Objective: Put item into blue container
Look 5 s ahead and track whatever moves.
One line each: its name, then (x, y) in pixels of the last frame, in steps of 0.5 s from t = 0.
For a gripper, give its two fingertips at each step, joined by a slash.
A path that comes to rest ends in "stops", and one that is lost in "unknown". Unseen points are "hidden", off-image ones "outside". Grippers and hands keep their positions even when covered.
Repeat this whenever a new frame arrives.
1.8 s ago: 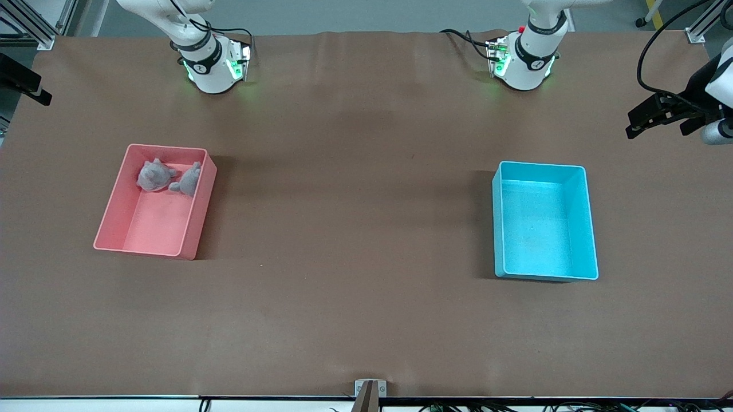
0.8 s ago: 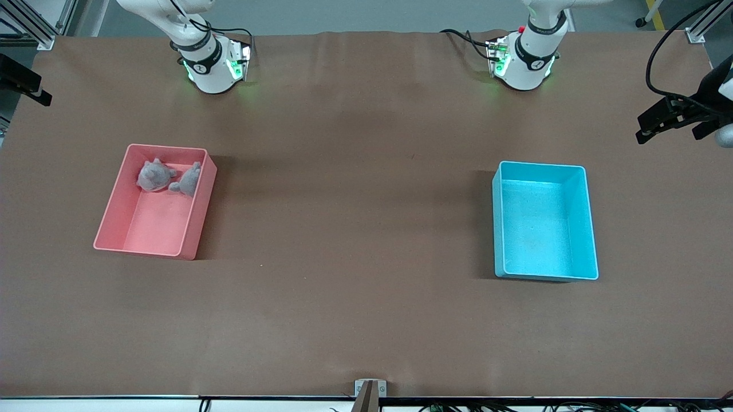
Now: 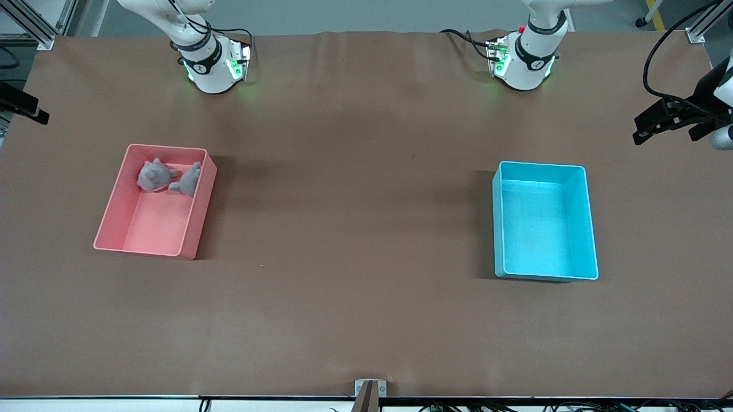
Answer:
grey plush toy: (156, 175) (156, 175) (156, 175) (156, 175) (156, 175) (157, 175) (158, 175) (158, 174) (151, 172) (196, 180) (313, 200)
robot's left gripper: (636, 141)/(688, 136) (633, 143)/(684, 138) (632, 143)/(684, 138) (630, 144)/(681, 139) (629, 147)/(680, 143) (626, 150)/(677, 146) (612, 151)/(663, 149) (618, 153)/(669, 150) (621, 155)/(671, 152) (616, 158)/(666, 154) (574, 179)/(616, 174)
robot's right gripper: outside/(47, 119) outside/(45, 124) (32, 165)/(73, 169) (102, 180)/(134, 188) (131, 167)/(156, 177) (136, 168)/(160, 178) (140, 169)/(160, 179) (152, 171)/(157, 174) (144, 171)/(147, 173) (180, 178)/(184, 181) (310, 196)/(312, 199)

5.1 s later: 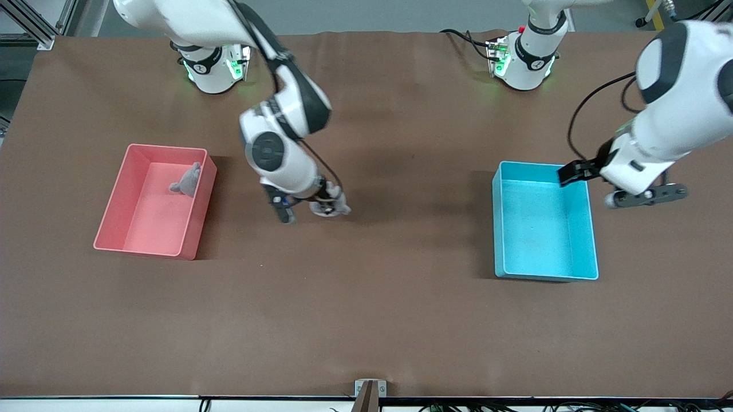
grey plush toy: (331, 203) (355, 217) (354, 217) (352, 217) (345, 218) (337, 217) (332, 215) (337, 221) (387, 225) (457, 225) (527, 225)
grey plush toy: (188, 181) (188, 181) (188, 181) (188, 181) (188, 181) (188, 181) (189, 180) (190, 179) (184, 179) (175, 179) (165, 180)
robot's left gripper: (563, 182)/(603, 176) (487, 204)/(516, 188) (419, 223)/(438, 199) (365, 237)/(375, 211) (351, 238)/(360, 213) (344, 233)/(353, 211) (342, 224)/(345, 215) (345, 227)/(347, 222) (402, 244)/(404, 241) (500, 242)/(502, 239) (552, 237)/(555, 234)
robot's right gripper: (326, 197)/(328, 201) (355, 213)/(358, 218) (331, 210)/(345, 233) (226, 199)/(249, 225) (152, 179)/(177, 197) (146, 165)/(167, 182) (169, 169)/(183, 189) (178, 170)/(190, 192) (186, 170)/(196, 188) (193, 179)/(195, 182) (165, 181)/(167, 184)

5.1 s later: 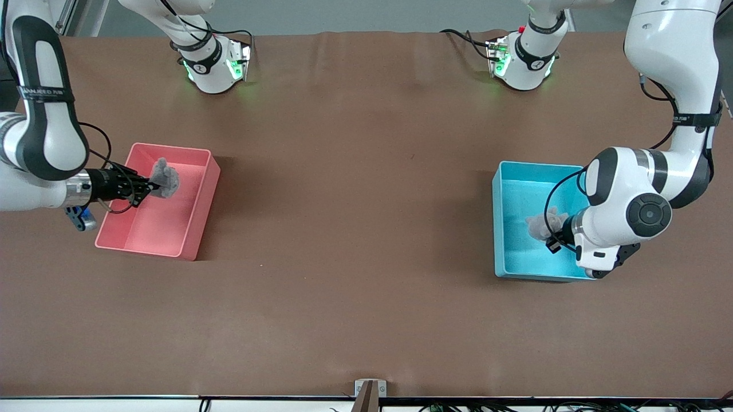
grey plush toy: (163, 180) (206, 188) (300, 202) (354, 211) (363, 215) (369, 214) (377, 217) (392, 215) (432, 213) (473, 211) (516, 213)
robot's left gripper: (554, 235)/(559, 231) (548, 247)/(571, 228) (505, 240)/(531, 217) (451, 235)/(473, 211) (399, 239)/(415, 214) (361, 226)/(375, 201) (361, 223)/(375, 198) (372, 222)/(382, 204) (379, 216)/(383, 209) (443, 211)/(447, 206) (526, 210)/(530, 207)
robot's right gripper: (156, 182)/(158, 184) (201, 190)/(203, 193) (295, 205)/(297, 208) (358, 210)/(359, 213) (343, 209)/(350, 230) (270, 207)/(294, 230) (158, 205)/(192, 217) (62, 192)/(101, 198) (29, 182)/(74, 187) (24, 174)/(71, 179) (39, 166)/(84, 170)

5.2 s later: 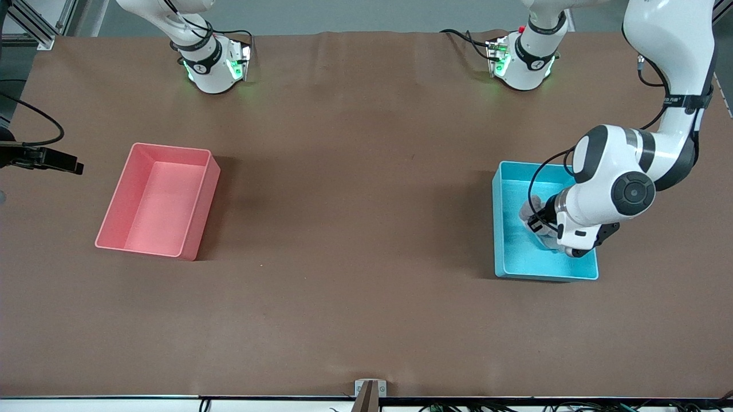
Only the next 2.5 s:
grey plush toy: (535, 214) (520, 235) stops
robot's left gripper: (535, 215)/(540, 211) (524, 238)/(548, 221) (556, 225)/(593, 209) (587, 164)/(638, 159) (590, 125)/(640, 122) (592, 117)/(641, 114)
robot's right gripper: (36, 165)/(81, 169) (26, 157)/(71, 161) (16, 127)/(63, 130) (6, 114)/(55, 117) outside/(48, 99) (2, 99)/(52, 100)

